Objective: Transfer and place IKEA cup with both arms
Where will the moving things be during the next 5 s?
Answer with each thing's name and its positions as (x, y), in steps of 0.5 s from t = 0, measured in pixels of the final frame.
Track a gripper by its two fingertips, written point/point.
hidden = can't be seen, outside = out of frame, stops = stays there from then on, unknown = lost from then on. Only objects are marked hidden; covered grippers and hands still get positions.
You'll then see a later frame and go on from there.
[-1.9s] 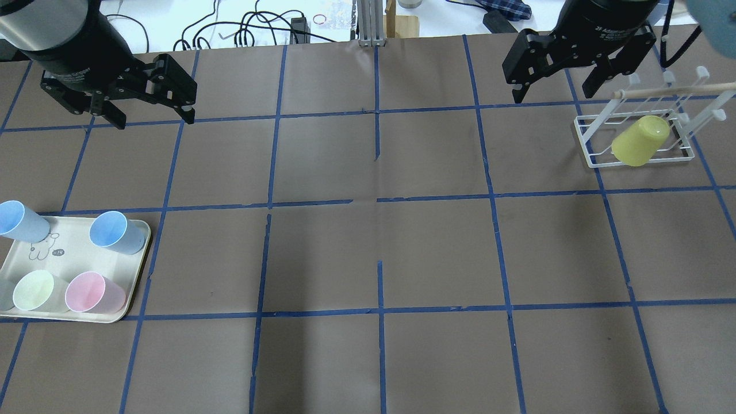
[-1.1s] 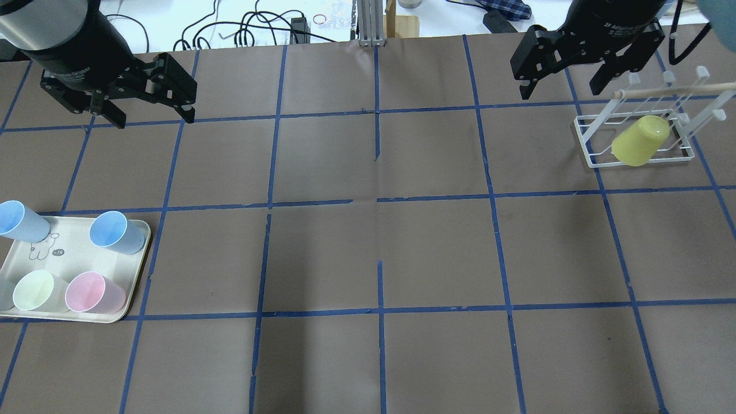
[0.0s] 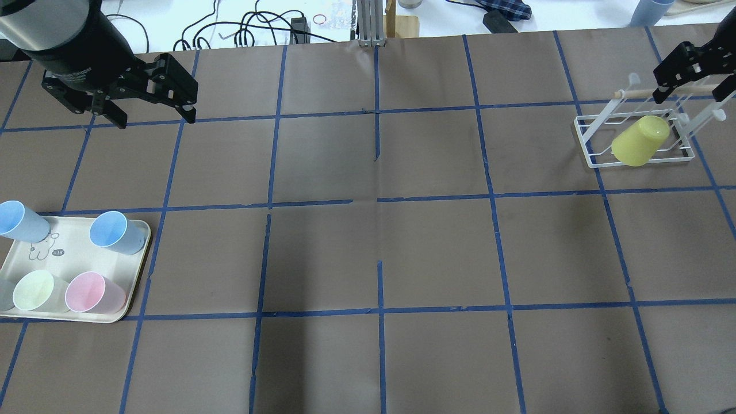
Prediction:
yellow cup: (641, 140) (641, 140) (641, 140) (641, 140) (641, 140) (639, 140) (640, 136) (662, 125) (675, 126) (615, 138) (533, 134)
robot's left gripper: (128, 123)/(191, 118) (128, 122)/(191, 117) (129, 125)/(192, 120) (129, 126)/(192, 121) (130, 127)/(192, 122) (130, 127)/(192, 122) (129, 126)/(192, 121) (129, 125)/(192, 120) (140, 121)/(200, 110) (141, 162)/(189, 136) (150, 192)/(178, 157)
robot's right gripper: (657, 98)/(712, 97) (638, 118)/(686, 116) (637, 128)/(684, 125) (631, 133)/(677, 131) (627, 137)/(671, 134) (631, 138)/(662, 136) (634, 134)/(665, 133) (656, 119)/(690, 116) (679, 121)/(719, 119) (612, 133)/(642, 143) (540, 114)/(555, 146)

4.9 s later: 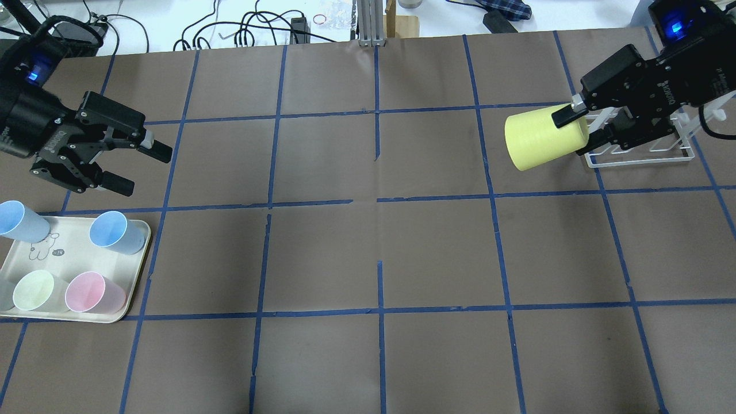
yellow cup: (545, 137) (505, 126) (462, 121) (422, 128) (420, 128) (420, 129) (421, 131) (421, 131) (420, 130) (418, 129) (414, 134)
robot's left gripper: (138, 188)/(172, 157) (217, 199)/(231, 157) (318, 191)/(322, 142) (362, 188)/(351, 135) (391, 193)/(376, 138) (405, 192)/(390, 138) (405, 176)/(388, 123) (407, 172)/(392, 124) (413, 161)/(406, 136) (412, 149)/(412, 148) (412, 152)/(412, 150)
robot's right gripper: (554, 123)/(573, 148) (521, 93)/(529, 139) (475, 97)/(484, 150) (441, 102)/(450, 155) (439, 102)/(449, 154) (439, 102)/(449, 154) (440, 106)/(450, 158) (439, 106)/(450, 158) (439, 105)/(449, 158) (443, 91)/(456, 162) (446, 86)/(459, 164)

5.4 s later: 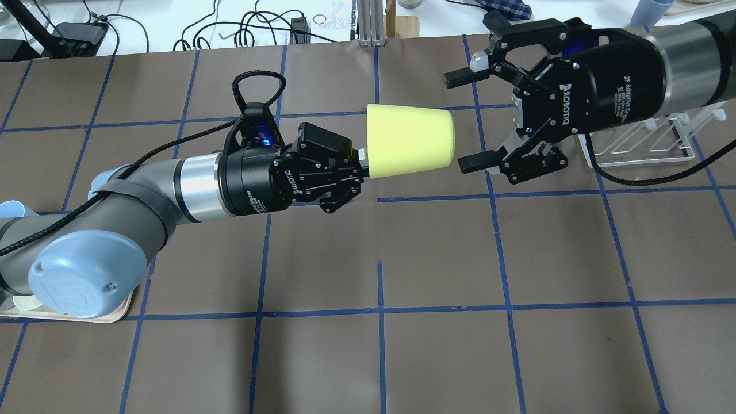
yellow cup: (409, 140) (381, 146) (331, 175) (258, 194) (163, 201) (58, 201) (25, 214) (44, 217) (55, 223) (62, 229) (62, 230)
robot's left gripper: (400, 162)/(400, 160) (367, 164)/(367, 162) (318, 190)/(319, 189) (248, 207)/(249, 207) (146, 184)/(147, 184) (39, 196)/(40, 196) outside/(0, 206) (29, 211)/(30, 211) (44, 220)/(45, 220) (49, 223)/(50, 223) (43, 219)/(56, 224)
robot's right gripper: (445, 85)/(459, 163) (445, 85)/(459, 163) (445, 84)/(458, 163) (445, 84)/(459, 162) (449, 99)/(466, 171) (475, 145)/(512, 192) (515, 176)/(563, 204) (554, 166)/(608, 179) (570, 137)/(630, 148) (532, 120)/(593, 126) (509, 105)/(574, 110)

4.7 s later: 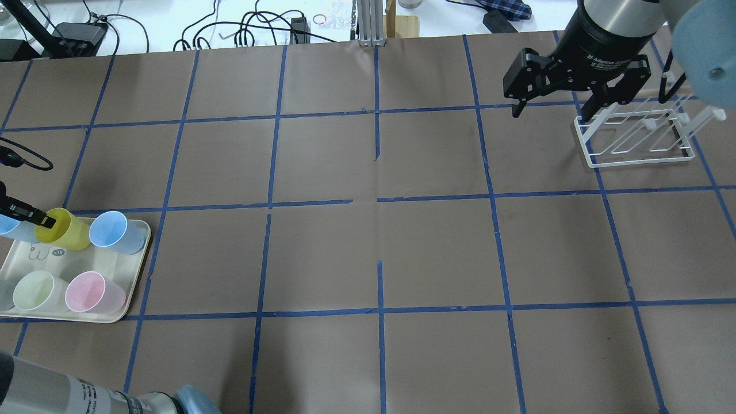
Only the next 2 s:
robot's left gripper: (49, 223)/(51, 223) (39, 213)/(59, 219) (53, 181)/(77, 186) (98, 145)/(134, 148) (144, 134)/(195, 132)
robot's right gripper: (518, 112)/(581, 117) (505, 106)/(569, 111) (497, 106)/(560, 112) (505, 108)/(570, 113) (506, 109)/(571, 114)

